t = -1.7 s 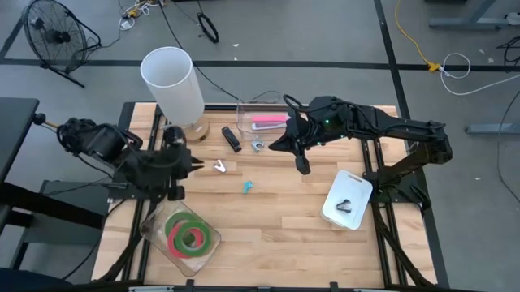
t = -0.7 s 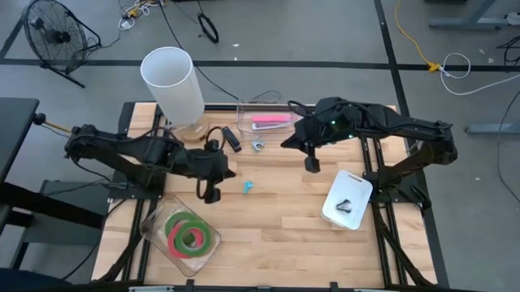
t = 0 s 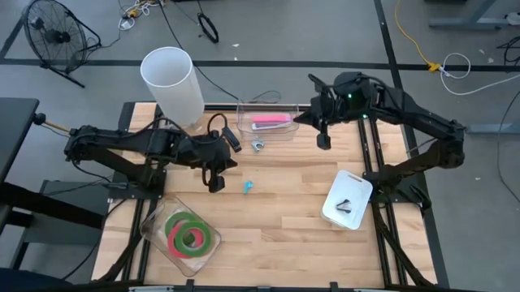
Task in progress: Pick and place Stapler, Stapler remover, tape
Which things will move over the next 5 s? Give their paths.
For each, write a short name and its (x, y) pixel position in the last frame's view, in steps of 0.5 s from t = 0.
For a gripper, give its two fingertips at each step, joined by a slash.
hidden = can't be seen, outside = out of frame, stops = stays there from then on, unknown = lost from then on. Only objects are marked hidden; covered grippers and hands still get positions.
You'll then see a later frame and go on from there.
robot's left gripper: (237, 165)/(237, 165) (239, 156)/(239, 157) (239, 152)/(239, 152) (243, 153)/(245, 158) (245, 169)/(254, 180) (243, 185)/(254, 195) (240, 192)/(252, 200) (241, 189)/(253, 197) (240, 184)/(253, 192) (244, 188)/(251, 192) (248, 191)/(249, 192)
robot's right gripper: (294, 121)/(294, 121) (294, 113)/(294, 113) (298, 125)/(298, 125) (311, 134)/(311, 134) (313, 137)/(313, 137) stops

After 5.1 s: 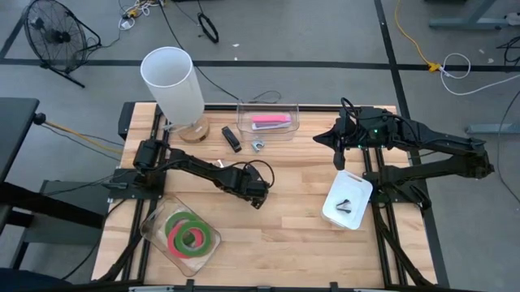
robot's left gripper: (248, 191)/(249, 192) (259, 186)/(260, 188) (281, 161)/(282, 162) (290, 151)/(291, 153) (292, 151)/(292, 153) (292, 152)/(293, 155) stops
robot's right gripper: (313, 139)/(313, 139) (313, 138)/(313, 138) (311, 138)/(312, 138) (311, 150)/(311, 141) (305, 153)/(304, 139) (297, 156)/(296, 140) (297, 153)/(296, 141) (295, 155)/(293, 145) (293, 157)/(291, 147) (294, 158)/(292, 150) (296, 154)/(295, 145)

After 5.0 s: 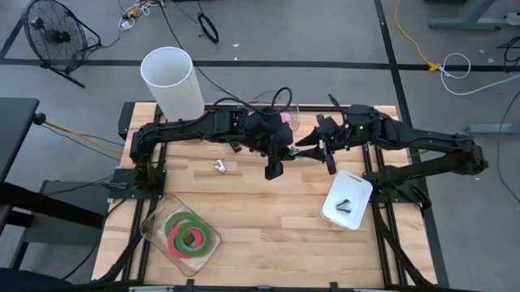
teal staple remover: (294, 151) (307, 142) (316, 133) (319, 126) stops
robot's left gripper: (293, 156)/(293, 158) (305, 147)/(305, 149) (317, 135)/(317, 138) (319, 129)/(319, 133) (320, 127)/(319, 130) (319, 127)/(319, 130) (319, 127)/(319, 130) (319, 126)/(319, 130) (319, 125)/(319, 132) (319, 123)/(319, 137) (316, 127)/(316, 142)
robot's right gripper: (296, 154)/(295, 145) (310, 139)/(310, 125) (322, 131)/(318, 115) (325, 130)/(320, 114) (318, 131)/(314, 115) (317, 129)/(314, 116) (317, 128)/(315, 122) stops

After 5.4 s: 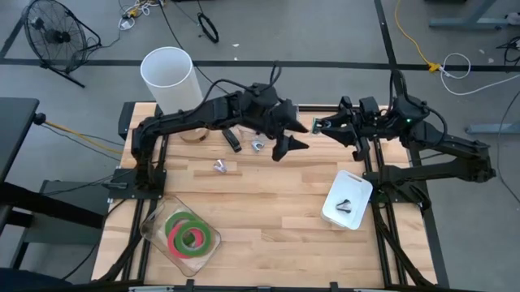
teal staple remover: (320, 125) (321, 144) (329, 162) (338, 171) (345, 179) (345, 191) (344, 192) (344, 191) hidden hidden hidden
robot's left gripper: (309, 131)/(309, 146) (284, 118)/(285, 132) (276, 107)/(278, 123) (276, 108)/(277, 123) (276, 107)/(277, 123) (276, 107)/(277, 123) (276, 107)/(278, 123) (276, 107)/(278, 123) (267, 117)/(268, 133) (263, 129)/(264, 142) (244, 148)/(244, 159)
robot's right gripper: (319, 129)/(317, 123) (322, 146)/(320, 140) (329, 166)/(328, 161) (344, 177)/(343, 172) (347, 183)/(347, 177) (348, 198)/(348, 192) (347, 196)/(347, 190) (346, 199)/(347, 188) (330, 199)/(332, 186) (317, 176)/(319, 162) (316, 174)/(318, 161)

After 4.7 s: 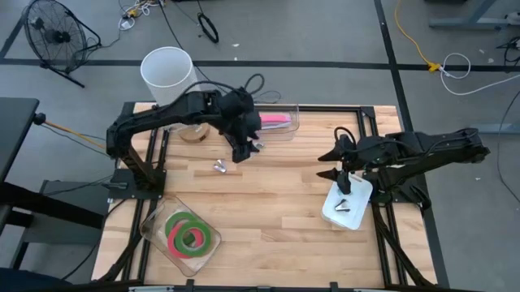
robot's left gripper: (259, 139)/(260, 150) (235, 150)/(235, 161) (229, 156)/(227, 168) (221, 153)/(219, 166) (212, 156)/(210, 168) (214, 160)/(210, 171) (225, 153)/(219, 165) (227, 154)/(216, 168) (226, 160)/(215, 173) (224, 161)/(214, 173) (220, 163)/(216, 167)

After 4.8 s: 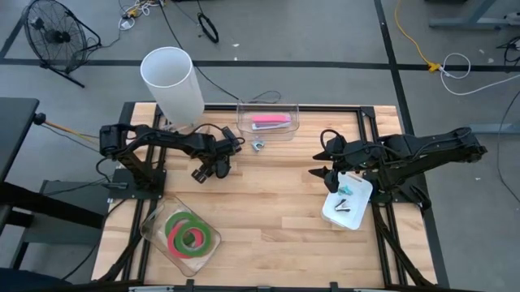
pale lavender staple remover: hidden hidden hidden (265, 132) (275, 135) (294, 136) stops
robot's left gripper: (221, 163)/(215, 170) (219, 162)/(216, 165) (237, 151)/(235, 155) (263, 130)/(261, 135) (275, 132)/(274, 138) (296, 136)/(294, 142) (297, 137)/(296, 143) (297, 137)/(296, 143) (297, 137)/(296, 143) (298, 133)/(297, 142) (298, 126)/(295, 147)
robot's right gripper: (309, 171)/(313, 158) (309, 171)/(313, 158) (303, 167)/(306, 152) (299, 158)/(302, 142) (300, 146)/(306, 130) (299, 142)/(304, 125) (296, 143)/(300, 126) (289, 144)/(293, 127) (290, 136)/(291, 131) stops

